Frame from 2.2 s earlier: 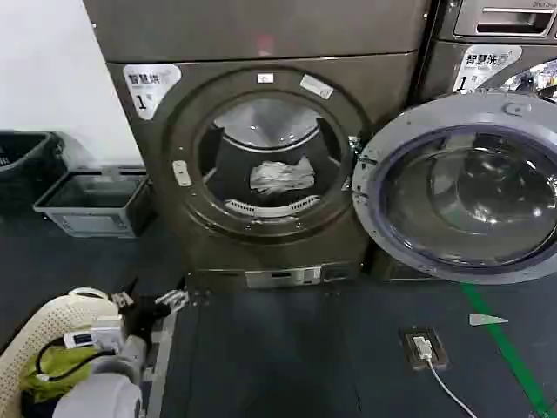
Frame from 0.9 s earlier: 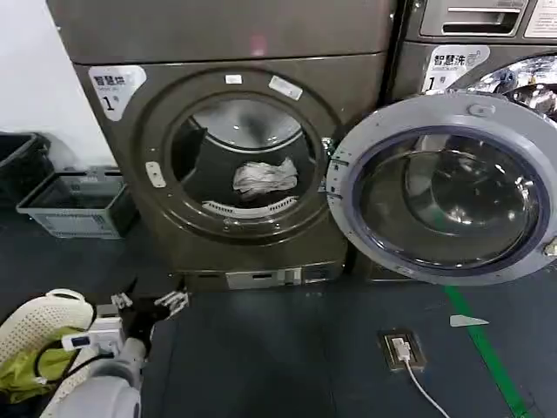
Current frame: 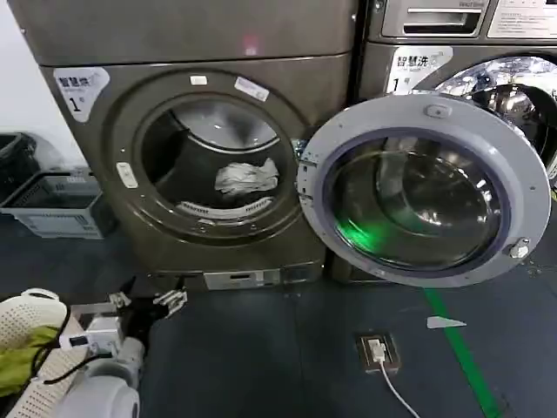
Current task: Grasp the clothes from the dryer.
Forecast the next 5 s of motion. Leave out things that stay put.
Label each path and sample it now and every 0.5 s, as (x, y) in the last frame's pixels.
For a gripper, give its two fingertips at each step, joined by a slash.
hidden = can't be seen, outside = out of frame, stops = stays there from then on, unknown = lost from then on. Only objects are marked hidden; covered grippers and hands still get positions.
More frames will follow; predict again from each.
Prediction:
light grey cloth: (246, 178) (240, 179) (233, 180) (231, 183) (230, 190) (229, 197) (228, 205) (226, 213) (224, 224) (219, 236) (216, 247)

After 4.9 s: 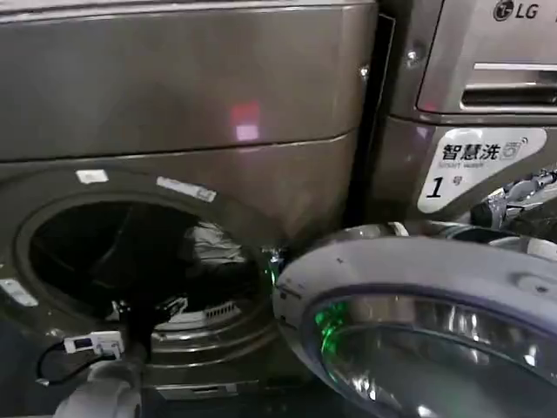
light grey cloth: (216, 245) (218, 259) (216, 261) stops
left gripper: (135, 284)/(182, 280) (136, 284)/(183, 281) (146, 274)/(191, 273) (162, 250)/(202, 249) (171, 231)/(208, 231) (175, 219)/(211, 222) (181, 226)/(217, 234) (186, 234)/(221, 242) (194, 252)/(222, 258) (201, 259)/(216, 263) (199, 248)/(205, 251)

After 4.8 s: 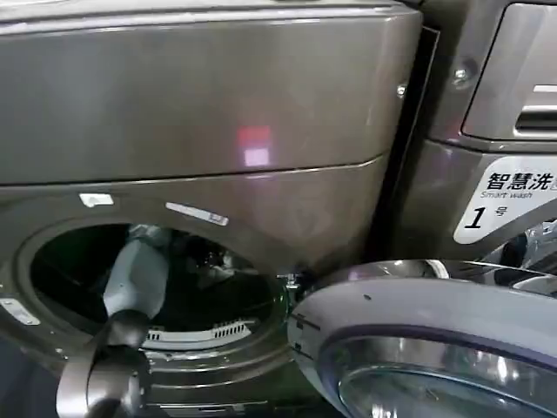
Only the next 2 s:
left gripper: (205, 259)/(211, 262) (190, 231)/(196, 233) (177, 205)/(183, 207) (175, 192)/(181, 193) (178, 190)/(184, 191)

